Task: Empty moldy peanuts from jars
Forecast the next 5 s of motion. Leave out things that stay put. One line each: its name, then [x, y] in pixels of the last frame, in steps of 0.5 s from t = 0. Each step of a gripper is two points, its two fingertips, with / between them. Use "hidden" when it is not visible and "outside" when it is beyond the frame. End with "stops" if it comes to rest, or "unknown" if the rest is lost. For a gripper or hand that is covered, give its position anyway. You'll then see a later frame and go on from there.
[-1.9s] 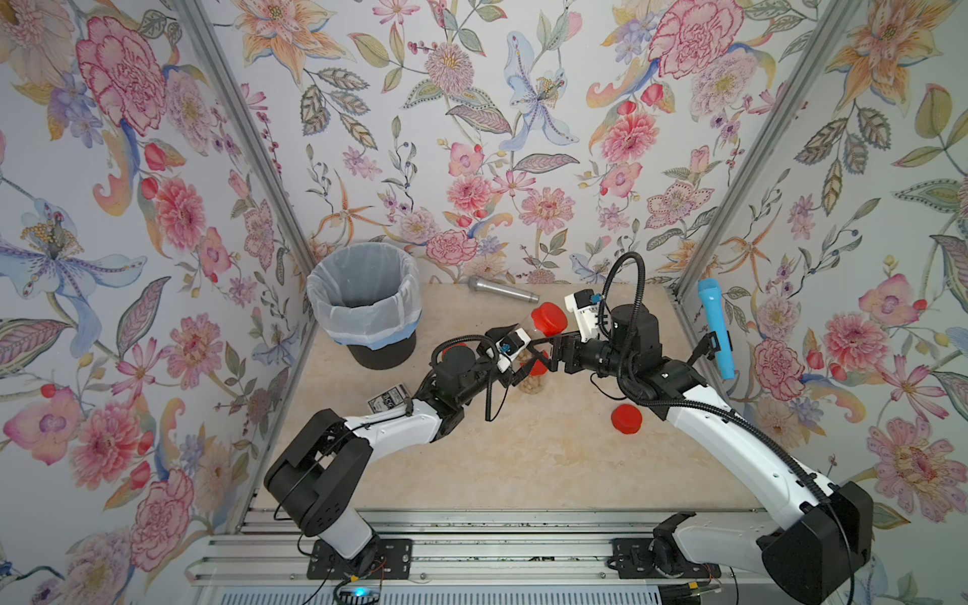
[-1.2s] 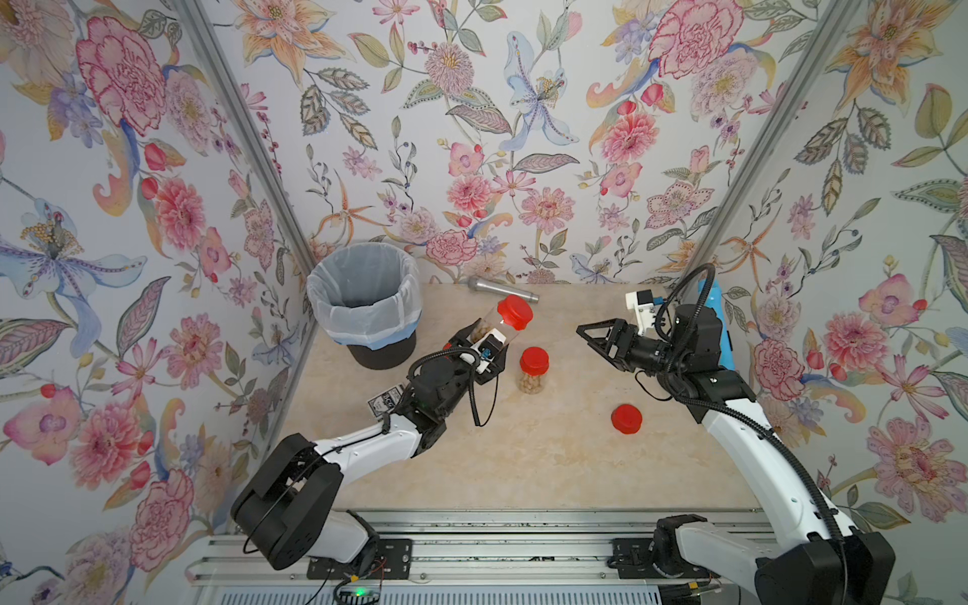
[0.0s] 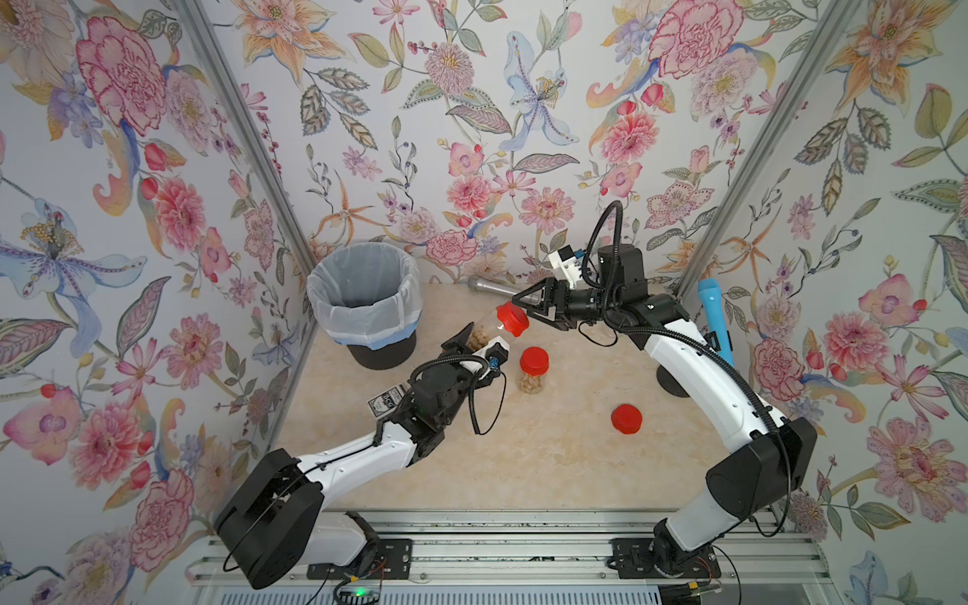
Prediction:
clear peanut jar: [489, 333] [490, 334] [490, 335] [491, 337] [500, 345] [505, 351] [504, 353] [503, 355] [498, 353] [492, 348] [489, 345]
red jar lid: [513, 319] [514, 320] [514, 322] [515, 323] [524, 326] [529, 329] [529, 331] [528, 333] [523, 331] [516, 325] [511, 322]
robot's left gripper: [474, 325]/[497, 347] [475, 326]/[498, 348] [475, 327]/[498, 349] [476, 327]/[498, 350] [488, 330]/[509, 356] [504, 345]/[520, 374] [506, 352]/[520, 382] [500, 344]/[515, 373] [490, 337]/[508, 364] [479, 331]/[501, 356] [479, 331]/[500, 355]
robot's right gripper: [513, 300]/[527, 312] [507, 307]/[523, 318] [506, 310]/[522, 319] [502, 316]/[517, 322] [511, 322]/[522, 321] [525, 346]/[530, 332] [525, 355]/[529, 338] [535, 350]/[543, 332] [550, 319]/[566, 317] [518, 311]/[539, 320] [506, 308]/[528, 317]

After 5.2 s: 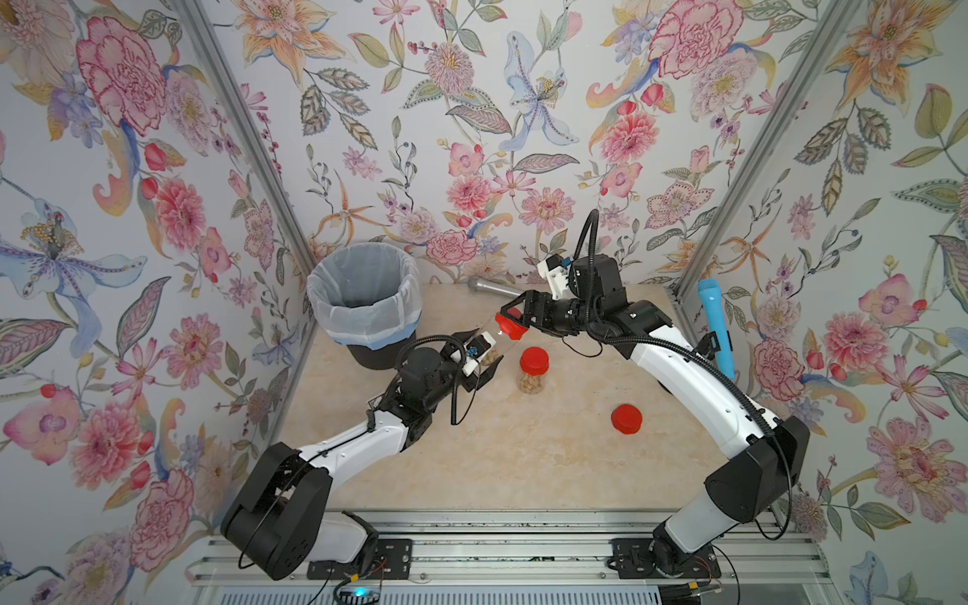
robot's right gripper: [502, 310]/[525, 318] [500, 312]/[521, 319] [500, 314]/[519, 319] [505, 321]/[519, 318] [515, 339]/[521, 325] [522, 340]/[528, 324] [528, 339]/[536, 322] [537, 321]/[553, 319] [523, 312]/[540, 326] [512, 294]/[531, 308] [502, 297]/[523, 311]

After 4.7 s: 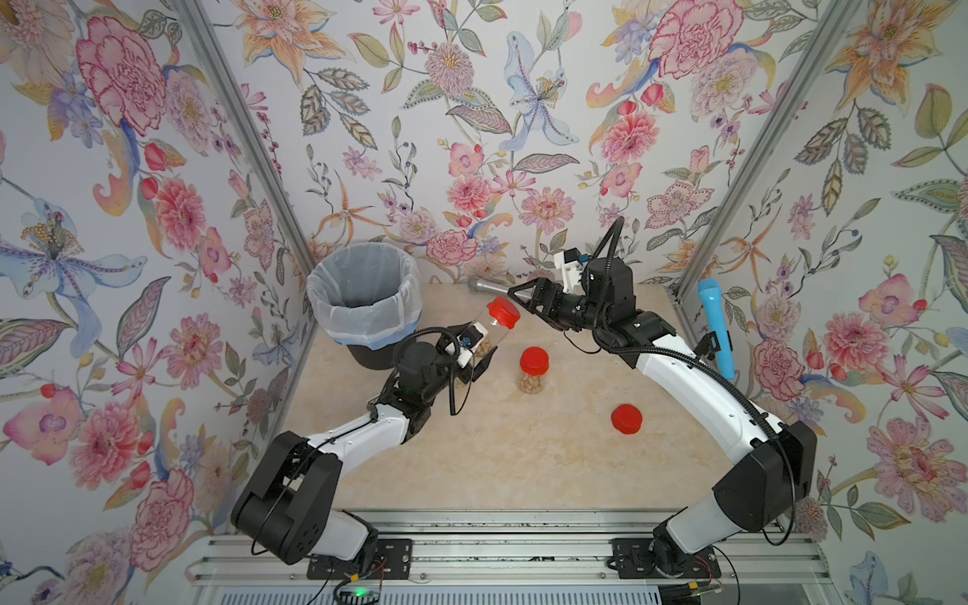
clear peanut jar: [486, 337] [487, 339] [487, 339] [487, 339] [488, 341] [493, 342] [499, 345] [502, 351] [503, 353] [502, 350] [500, 344]
red jar lid: [504, 312] [505, 313] [504, 315] [504, 315] [506, 315] [513, 316] [527, 317] [538, 319] [560, 328] [593, 349] [612, 366]
robot's left gripper: [473, 325]/[496, 347] [474, 326]/[496, 349] [474, 326]/[496, 349] [474, 326]/[496, 349] [474, 327]/[496, 350] [484, 327]/[503, 352] [493, 330]/[510, 358] [490, 342]/[504, 371] [490, 343]/[503, 372] [488, 342]/[502, 371] [485, 335]/[500, 364]
robot's right gripper: [509, 292]/[529, 306] [499, 299]/[521, 311] [495, 300]/[516, 311] [493, 304]/[513, 314] [493, 308]/[511, 315] [504, 311]/[516, 314] [516, 322]/[523, 316] [532, 319]/[537, 310] [550, 320]/[560, 314] [588, 356]/[606, 356] [604, 362]/[627, 363]

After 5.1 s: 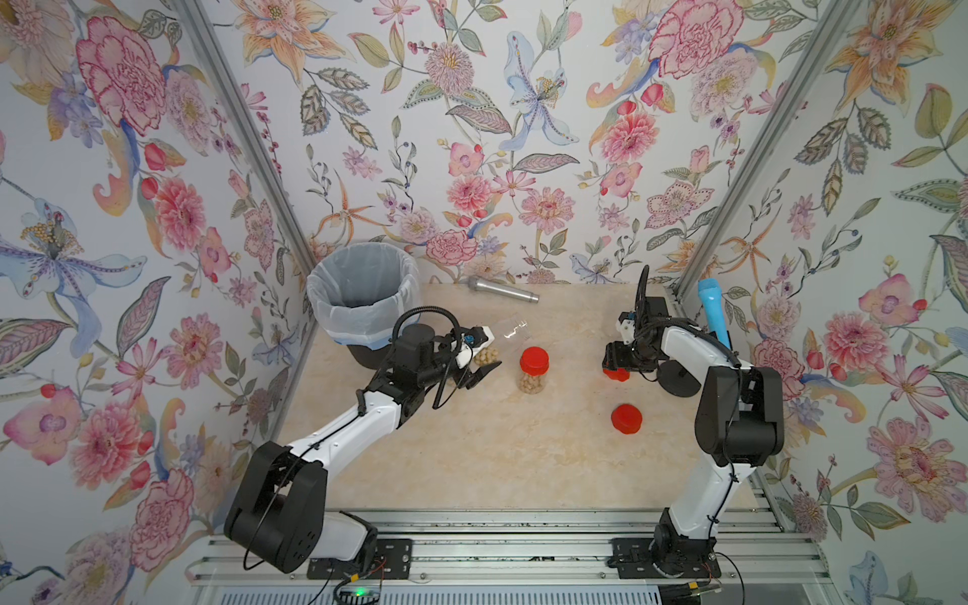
clear peanut jar: [499, 343] [497, 340] [494, 337] [489, 334] [476, 324] [440, 283] [397, 272] [368, 267] stops
robot's left gripper: [484, 334]/[499, 362] [482, 330]/[497, 358] [478, 327]/[494, 355] [474, 324]/[490, 352] [458, 315]/[476, 342] [417, 280]/[440, 305] [351, 273]/[379, 296] [320, 261]/[347, 285] [314, 273]/[334, 300] [324, 261]/[335, 292] [338, 256]/[344, 287]
robot's right gripper: [604, 366]/[626, 367] [602, 374]/[625, 375] [599, 376]/[627, 378] [602, 372]/[633, 374] [609, 358]/[640, 359] [611, 350]/[644, 351] [602, 358]/[634, 358] stops

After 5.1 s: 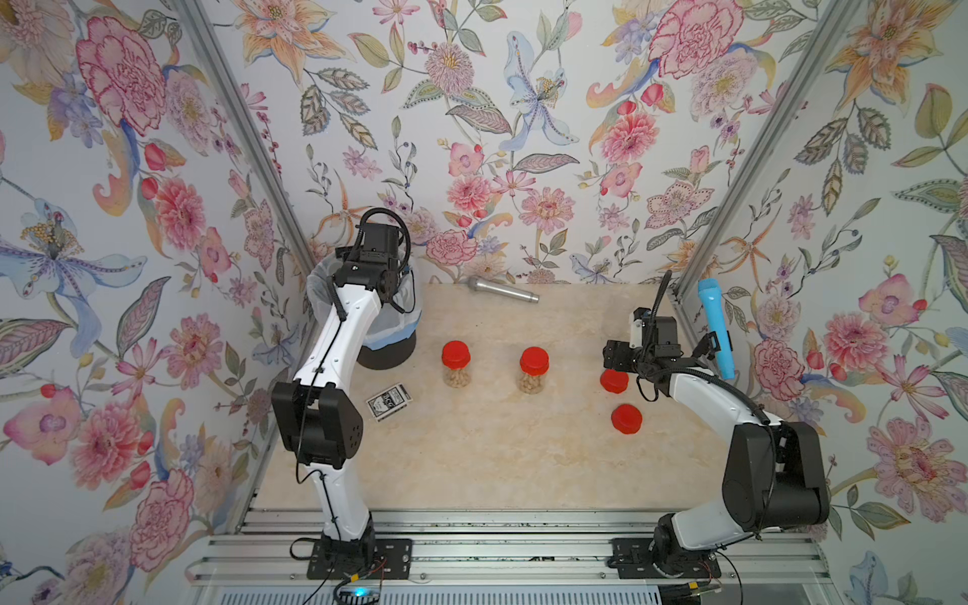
clear peanut jar: [369, 272] [370, 272] [372, 271] [384, 260] [424, 257] [477, 289] [509, 322] [507, 321] [508, 324] [509, 326] [525, 330]
robot's left gripper: [338, 256]/[344, 288] [339, 257]/[344, 289] [346, 255]/[352, 287] [343, 238]/[362, 268] [396, 248]/[421, 273] [467, 293]/[488, 318] [498, 317]/[516, 343] [499, 318]/[518, 344] [501, 322]/[520, 347] [501, 321]/[521, 349] [506, 322]/[529, 358]
robot's right gripper: [604, 351]/[636, 355] [605, 349]/[637, 354] [605, 349]/[636, 353] [603, 350]/[634, 354] [584, 348]/[609, 350] [557, 322]/[570, 322] [534, 308]/[550, 310] [522, 300]/[539, 303] [518, 300]/[529, 302] [518, 299]/[529, 301] [523, 299]/[539, 298]

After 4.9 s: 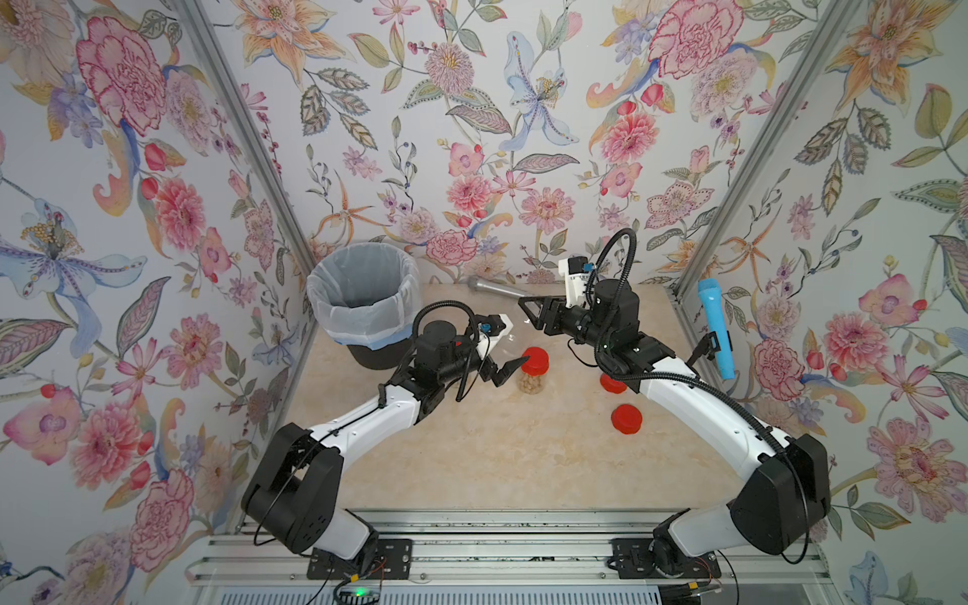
clear peanut jar: [517, 330] [578, 328] [592, 344] [591, 348] [588, 348] [585, 348] hidden hidden hidden [585, 345] [585, 345]
robot's left gripper: [506, 322]/[529, 357] [492, 315]/[519, 348] [476, 311]/[508, 339] [465, 304]/[502, 327] [464, 304]/[500, 328] [469, 306]/[503, 332] [471, 310]/[504, 335] [471, 311]/[504, 336] [463, 319]/[497, 344] stops
robot's right gripper: [521, 300]/[536, 300] [577, 294]/[596, 295] [593, 318]/[612, 320] [587, 321]/[605, 322] [581, 321]/[603, 321] [578, 326]/[607, 326] [579, 309]/[611, 308] [546, 320]/[579, 312] [521, 341]/[552, 329] [519, 349]/[550, 336] [519, 363]/[549, 351]

